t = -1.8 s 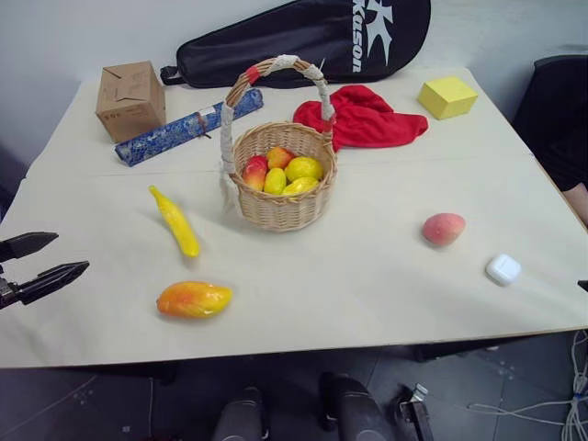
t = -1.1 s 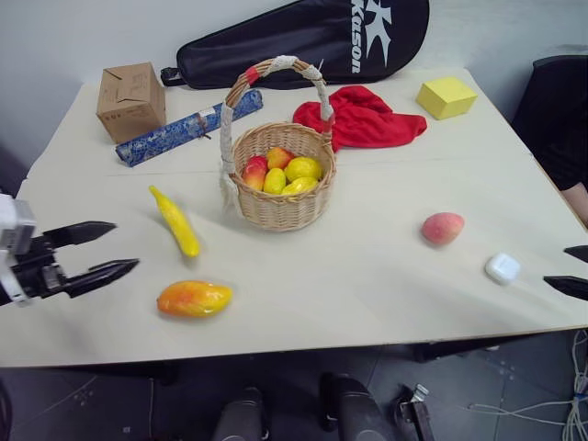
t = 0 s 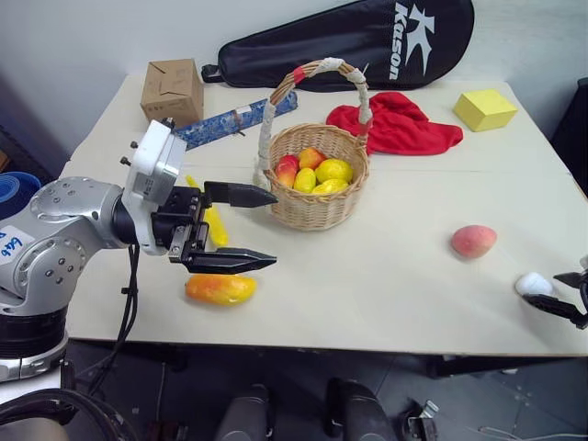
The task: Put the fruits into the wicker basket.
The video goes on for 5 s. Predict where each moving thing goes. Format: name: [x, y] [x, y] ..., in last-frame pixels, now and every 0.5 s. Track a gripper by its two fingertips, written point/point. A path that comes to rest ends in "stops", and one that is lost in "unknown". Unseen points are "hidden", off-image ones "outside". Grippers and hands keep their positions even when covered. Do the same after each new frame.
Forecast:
orange-yellow mango: [220, 288] [217, 288] [215, 290] [214, 291] [213, 298] [239, 257] [289, 164] [287, 168] [285, 173] stops
white earbuds case: [534, 286] [546, 284] [583, 297] [584, 300] [586, 301] [586, 302] [586, 301] [586, 300] stops
left gripper: [278, 199]/[277, 260] [278, 195]/[278, 253] [266, 201]/[267, 258] [213, 248]/[213, 301] [211, 278]/[207, 323] [244, 243]/[247, 283] [277, 172]/[287, 204] [240, 198]/[242, 236] [203, 225]/[197, 268] [203, 227]/[191, 267] [216, 219]/[210, 236]
right gripper: [522, 296]/[553, 277] [531, 293]/[557, 282] [548, 304]/[566, 285] [460, 296]/[454, 248] [412, 301]/[390, 238] [400, 299]/[381, 238] [393, 292]/[380, 233] [388, 286]/[377, 229] [382, 281]/[373, 225] [378, 283]/[372, 228] [377, 285]/[373, 229]

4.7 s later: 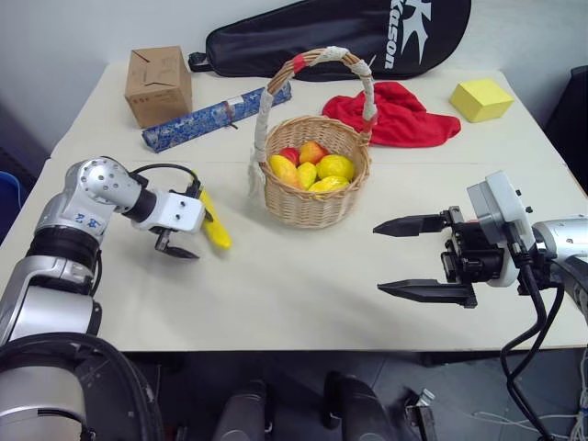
yellow banana: [209, 213] [215, 218] [219, 214] [224, 200] [223, 192] [223, 191] [224, 207] [247, 202] [335, 122] [327, 146] [324, 177]
left gripper: [213, 220]/[199, 257] [219, 219]/[215, 232] [227, 216]/[222, 240] [234, 197]/[233, 225] [235, 189]/[239, 212] [219, 182]/[225, 201] [222, 201]/[225, 220] [246, 196]/[249, 212] [340, 117]/[346, 126] [326, 137]/[333, 150] [311, 133]/[327, 162]
right gripper: [377, 287]/[372, 231] [377, 284]/[373, 228] [378, 284]/[373, 228] [377, 286]/[374, 231] [376, 288]/[373, 233] [374, 290]/[373, 235] [375, 281]/[377, 226] [376, 270]/[381, 215] [375, 266]/[381, 213] [379, 258]/[389, 207] [417, 236]/[444, 198]

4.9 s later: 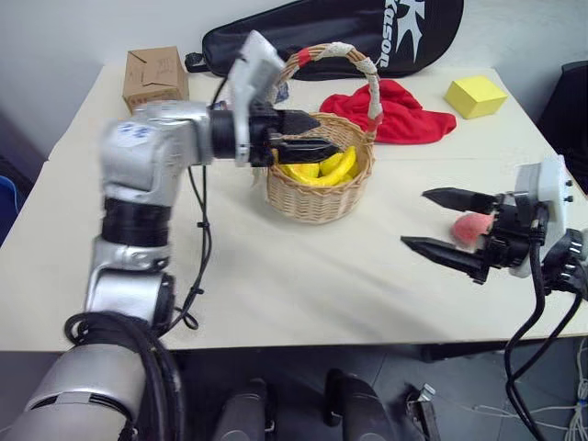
orange-yellow mango: [288, 170] [291, 168] [282, 169] [280, 169] [272, 170] [269, 169] [266, 169] [263, 170] [250, 141] [320, 134] [450, 167]
yellow banana: [323, 176] [324, 177] [316, 177] [314, 177] [306, 178] [303, 177] [300, 178] [298, 179] [287, 159] [355, 151] [479, 185]
pink peach: [472, 229] [477, 231] [468, 227] [464, 216] [422, 201] [302, 146] [300, 146] [295, 147] [286, 141] [341, 121] [480, 160]
wicker basket: [320, 162] [322, 163] [313, 163] [311, 163] [301, 163] [298, 162] [294, 163] [291, 163] [280, 142] [349, 130] [481, 171]
white earbuds case: hidden hidden hidden [579, 280] [572, 273] [571, 274] [568, 271] [565, 269] [560, 266] [574, 277] [565, 268]
left gripper: [321, 123]/[340, 148] [272, 173]/[273, 219] [280, 164]/[288, 208] [282, 153]/[291, 197] [254, 146]/[269, 185] [231, 132]/[250, 167] [230, 135]/[249, 171] [229, 118]/[250, 155] [230, 116]/[252, 155] [258, 118]/[276, 157] [285, 117]/[298, 157]
right gripper: [400, 238]/[422, 194] [489, 227]/[534, 216] [471, 229]/[510, 226] [448, 218]/[486, 212] [399, 209]/[435, 203] [283, 160]/[321, 148] [323, 130]/[351, 113] [317, 120]/[352, 108] [327, 123]/[341, 117] [405, 110]/[415, 103] [546, 164]/[556, 156]

